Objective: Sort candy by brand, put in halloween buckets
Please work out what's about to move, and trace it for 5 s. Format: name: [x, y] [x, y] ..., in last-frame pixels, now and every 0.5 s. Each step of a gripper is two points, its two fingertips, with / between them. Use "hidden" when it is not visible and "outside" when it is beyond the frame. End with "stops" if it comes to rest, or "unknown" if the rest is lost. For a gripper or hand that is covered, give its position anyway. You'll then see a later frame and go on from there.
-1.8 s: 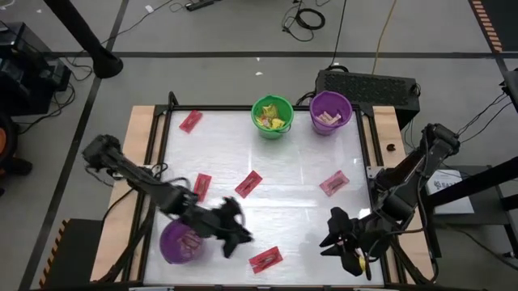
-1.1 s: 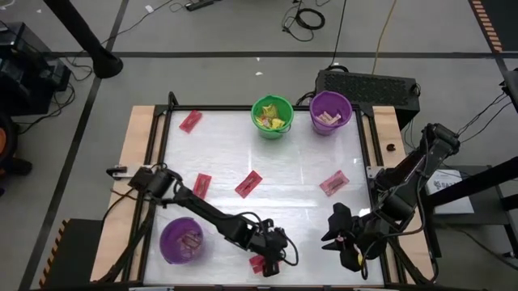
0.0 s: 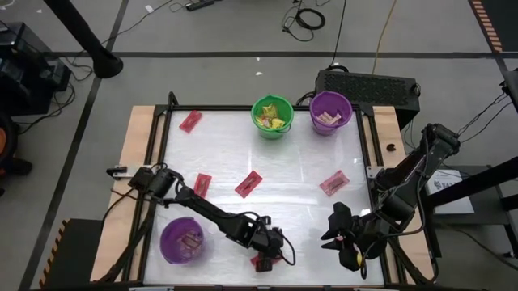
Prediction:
red candy packet: [266, 259] [266, 260] hidden [192, 238] [190, 240] [187, 242] [186, 242] hidden hidden hidden [187, 243]
robot's left gripper: [273, 246]/[273, 252] [277, 249]/[277, 250] [256, 239]/[256, 239] [197, 229]/[197, 229] [192, 229]/[192, 229] [193, 230]/[194, 231] [188, 231]/[188, 232] [183, 221]/[187, 232] [216, 200]/[220, 211] [206, 161]/[212, 168] [199, 171]/[205, 177]

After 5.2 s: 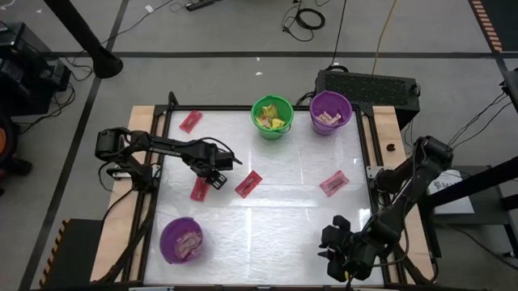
red candy packet: [201, 187] [202, 189] [218, 190] [224, 203] [196, 240] hidden hidden [188, 243] stops
robot's left gripper: [203, 172]/[209, 178] [200, 180]/[206, 184] [222, 182]/[222, 182] [250, 181]/[250, 181] [222, 231]/[222, 231] [191, 239]/[191, 240] [198, 227]/[201, 232] [252, 193]/[257, 197] [205, 138]/[210, 141] [188, 128]/[193, 131] [184, 125]/[193, 129]
robot's right gripper: [319, 254]/[320, 248] [320, 258]/[321, 251] [320, 257]/[321, 251] [320, 257]/[321, 251] [318, 255]/[318, 248] [310, 246]/[310, 240] [311, 249]/[311, 242] [334, 231]/[334, 224] [333, 228]/[333, 221] [317, 199]/[320, 193] [313, 200]/[315, 196]

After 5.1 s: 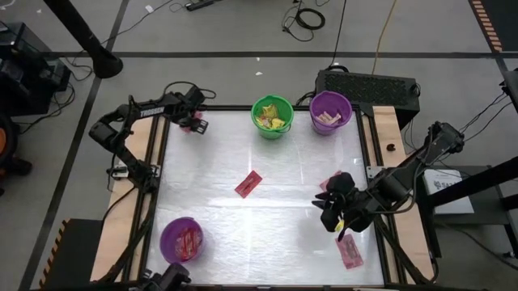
red candy packet: [191, 122] [193, 122] [197, 122] [202, 135] [205, 172] [199, 215] [189, 233] [185, 239] stops
robot's left gripper: [184, 123]/[193, 127] [188, 130]/[196, 133] [194, 133]/[195, 133] [199, 139]/[199, 139] [201, 174]/[201, 174] [186, 224]/[186, 224] [171, 243]/[171, 243] [165, 239]/[166, 241] [172, 234]/[176, 238] [224, 196]/[227, 199] [297, 178]/[298, 183]
robot's right gripper: [313, 202]/[316, 197] [314, 207]/[316, 202] [314, 207]/[317, 202] [315, 208]/[316, 202] [315, 208]/[316, 201] [314, 204]/[315, 198] [313, 202]/[314, 196] [314, 202]/[314, 196] [319, 203]/[319, 196] [344, 182]/[347, 176] [343, 182]/[346, 178]

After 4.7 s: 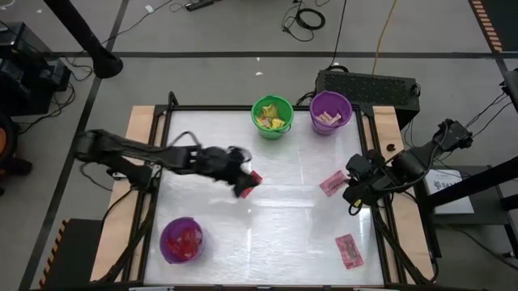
pink candy packet: [333, 183] [333, 183] [333, 183] [333, 183] [333, 182] [333, 181] [327, 184] [318, 187] [256, 224] hidden [192, 217]
robot's left gripper: [256, 180]/[258, 184] [321, 183]/[321, 189] [338, 185]/[338, 192] [328, 178]/[328, 185] [328, 179]/[328, 189] [322, 182]/[322, 193] [320, 192]/[320, 192] [314, 190]/[314, 190] [253, 218]/[253, 218] [214, 242]/[214, 242] [182, 224]/[182, 224]
robot's right gripper: [345, 180]/[348, 176] [347, 185]/[350, 181] [351, 192]/[354, 188] [353, 197]/[356, 193] [352, 197]/[356, 193] [352, 198]/[355, 194] [345, 205]/[348, 201] [344, 229]/[346, 223] [342, 245]/[343, 238] [323, 266]/[325, 261] [310, 271]/[313, 266]

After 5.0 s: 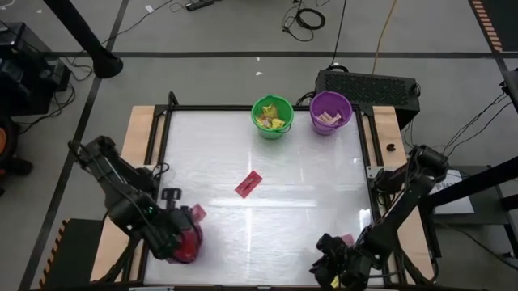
pink candy packet: [192, 217] [182, 230] [184, 234] [186, 238] stops
robot's left gripper: [182, 224]/[182, 224] [170, 250]/[170, 250] [171, 246]/[171, 249] [180, 231]/[183, 239] [263, 221]/[265, 233] [325, 234]/[325, 246] [340, 229]/[341, 240] [340, 234]/[340, 244] [336, 234]/[334, 244] [332, 238]/[330, 247] [332, 237]/[330, 246]
robot's right gripper: [310, 271]/[313, 266] [315, 272]/[317, 266] [331, 270]/[333, 264] [340, 264]/[341, 258] [353, 261]/[355, 255] [356, 263]/[359, 258] [364, 269]/[367, 264] [364, 276]/[367, 271] [364, 277]/[367, 271] [359, 272]/[362, 266] [357, 253]/[359, 250]

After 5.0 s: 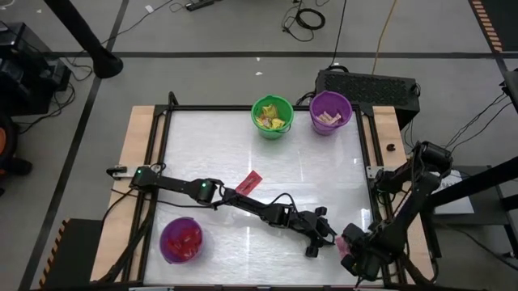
pink candy packet: [348, 252] [347, 252] [346, 252] [344, 252] [341, 253] [334, 255] [333, 255] [333, 255] hidden hidden [257, 251]
robot's left gripper: [332, 237]/[330, 246] [332, 237]/[330, 246] [332, 237]/[330, 246] [330, 239]/[329, 242] [331, 243]/[331, 243] [329, 234]/[329, 234] [314, 219]/[314, 219] [251, 221]/[251, 221] [218, 201]/[218, 201] [220, 223]/[220, 223] [209, 219]/[209, 219]
robot's right gripper: [357, 253]/[359, 250] [357, 252]/[357, 252] [352, 251]/[352, 251] [350, 251]/[350, 251] [354, 252]/[354, 252] [351, 250]/[351, 250] [346, 250]/[346, 250] [328, 248]/[331, 242] [322, 247]/[329, 236] [325, 247]/[328, 245] [286, 246]/[286, 246]

